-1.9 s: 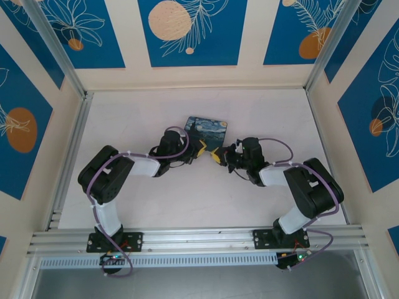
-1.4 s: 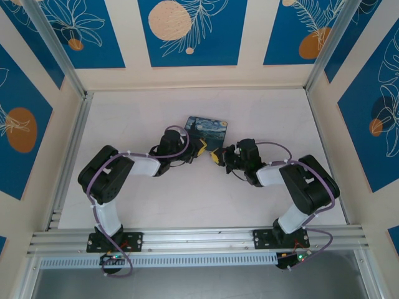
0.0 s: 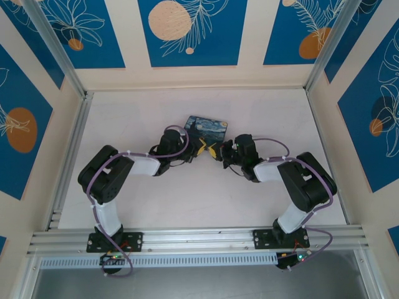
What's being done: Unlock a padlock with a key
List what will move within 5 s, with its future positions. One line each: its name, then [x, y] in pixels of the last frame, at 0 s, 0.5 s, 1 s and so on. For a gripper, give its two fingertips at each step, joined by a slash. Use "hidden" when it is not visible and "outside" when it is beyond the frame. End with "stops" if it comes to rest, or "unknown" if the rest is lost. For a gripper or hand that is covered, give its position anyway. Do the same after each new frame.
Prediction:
Starry Night tin box: [206, 133] [205, 133] [204, 133] [204, 133] [205, 133] [207, 134] [206, 133] [208, 135] [210, 136] [212, 138] [212, 139]
small metal key: [208, 148] [206, 146] [204, 145] [206, 148] [207, 148] [209, 149] [207, 146] [210, 148] [213, 151] [217, 154] [215, 155]
robot's right gripper: [212, 145]/[212, 145] [212, 146]/[212, 146] [209, 142]/[209, 142] [211, 145]/[211, 145] [213, 146]/[213, 146] [214, 146]/[215, 146] [212, 143]/[212, 143] [212, 143]/[212, 143] [221, 149]/[221, 149] [225, 153]/[225, 153] [220, 152]/[220, 152]

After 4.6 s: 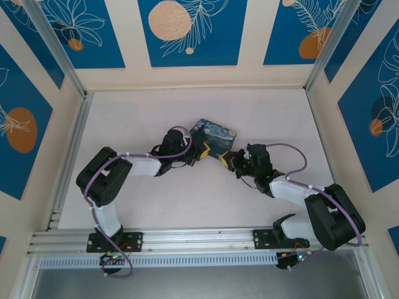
small metal key: [218, 155] [214, 154] [211, 154] [211, 153] stops
robot's right gripper: [224, 154]/[225, 154] [219, 151]/[219, 151] [217, 151]/[217, 151] stops

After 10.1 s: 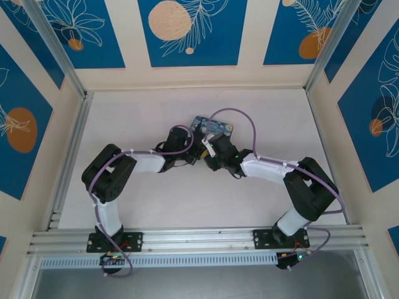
Starry Night tin box: [211, 136] [211, 136] [211, 135] [211, 135] [211, 136] [211, 136] [209, 129] [209, 127] [209, 127] [210, 128] [210, 131]
robot's left gripper: [209, 147]/[209, 147] [209, 148]/[209, 147] [208, 148]/[209, 147] [208, 149]/[210, 146] [199, 151]/[209, 139] [179, 144]/[194, 133] stops
robot's right gripper: [211, 155]/[216, 152] [211, 150]/[215, 148] [213, 149]/[213, 149] [213, 152]/[222, 149] [215, 150]/[225, 152] [209, 152]/[218, 156] [220, 125]/[229, 130] [218, 141]/[226, 145] [209, 145]/[217, 147] [209, 143]/[215, 144] [214, 148]/[215, 148]

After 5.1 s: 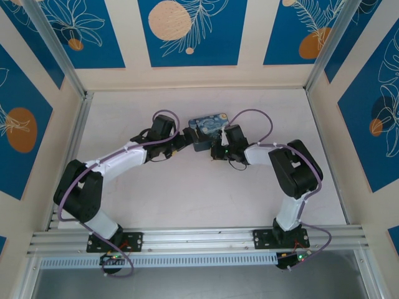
Starry Night tin box: [210, 132] [210, 151] [210, 163] [210, 165] [211, 166] [211, 165] stops
small blue padlock: [214, 151] [217, 169] [221, 179] [223, 181] [224, 181] [224, 180] [224, 179] [224, 179] [224, 178] [224, 178] [226, 175]
small metal key: [213, 159] [216, 177] [220, 187] [223, 189] [223, 190] [223, 189] [223, 188] [223, 188] [222, 188] [222, 188] [223, 184]
robot's left gripper: [177, 145]/[194, 135] [176, 146]/[194, 137] [178, 155]/[198, 151] [176, 154]/[196, 151] [176, 158]/[198, 156] [177, 159]/[199, 159] [179, 163]/[201, 167] stops
robot's right gripper: [214, 150]/[215, 150] [218, 169]/[218, 170] [222, 181]/[223, 181] [224, 180]/[227, 181] [225, 183]/[229, 184] [228, 182]/[229, 182] [229, 180]/[229, 180] [228, 179]/[233, 180] [225, 175]/[229, 177] [227, 176]/[227, 176] [229, 173]/[229, 173]

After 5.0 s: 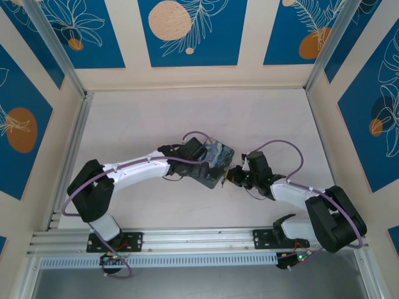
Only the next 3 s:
small blue padlock: [226, 175] [231, 168] [231, 183] [230, 192] stops
small metal key: [223, 184] [228, 174] [227, 188] [226, 197] stops
robot's left gripper: [181, 164]/[202, 168] [181, 164]/[203, 168] [183, 162]/[205, 167] [166, 144]/[190, 145] [120, 126]/[146, 125] [101, 144]/[125, 142] [111, 145]/[133, 143]
robot's right gripper: [229, 173]/[230, 173] [234, 167]/[234, 168] [233, 187]/[233, 187] [227, 175]/[242, 188] [254, 130]/[272, 144] [275, 128]/[294, 140] [263, 142]/[283, 147]

